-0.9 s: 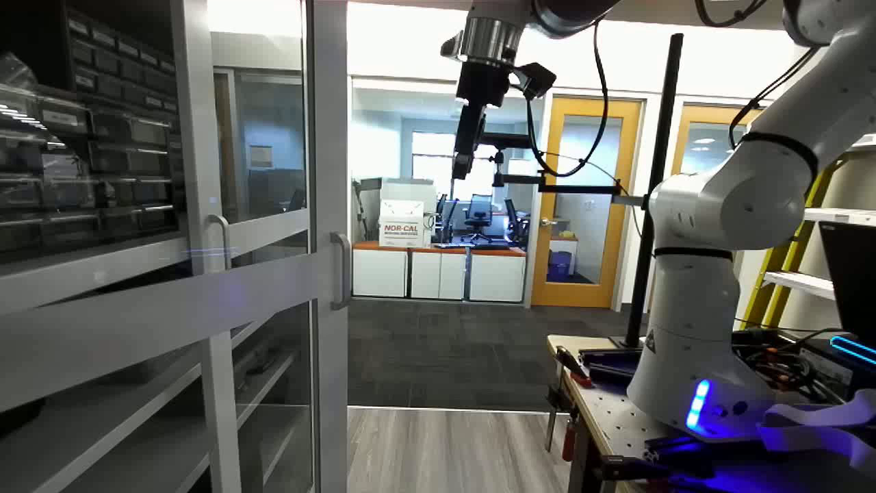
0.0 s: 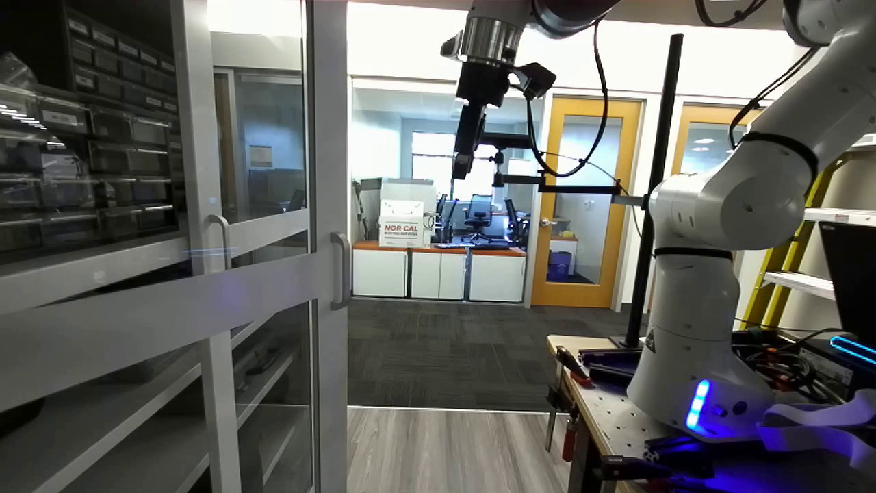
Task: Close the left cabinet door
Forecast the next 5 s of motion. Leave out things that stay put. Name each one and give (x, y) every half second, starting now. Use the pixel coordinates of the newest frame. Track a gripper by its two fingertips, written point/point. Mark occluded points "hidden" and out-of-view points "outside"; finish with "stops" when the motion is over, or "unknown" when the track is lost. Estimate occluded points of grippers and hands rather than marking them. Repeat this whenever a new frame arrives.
gripper: (463, 172)/(458, 178) (463, 172)/(458, 178) (466, 175)/(452, 177) (448, 185)/(426, 184) (412, 215)/(382, 216) (384, 238)/(347, 244) (366, 248)/(325, 257) (349, 250)/(315, 255) (344, 259)/(331, 261) (344, 258)/(337, 260) (331, 256)/(324, 257)

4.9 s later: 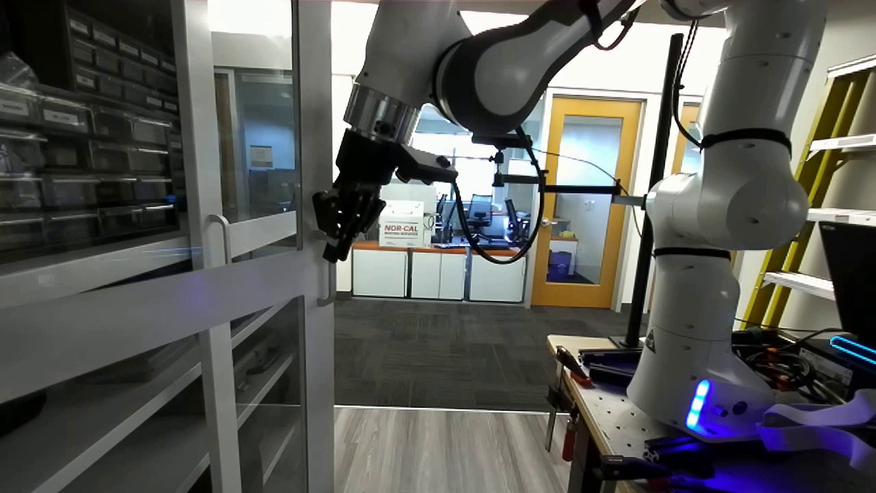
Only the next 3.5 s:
gray-framed glass cabinet door: (164, 259) (153, 257) (135, 254) (121, 252) (108, 251) (99, 250) stops
gripper: (336, 257)/(329, 258) (313, 253)/(306, 255) (278, 249)/(272, 250) (249, 246)/(244, 248) (227, 245)/(222, 247) (202, 244)/(197, 246) (203, 243)/(191, 250) (234, 246)/(217, 265)

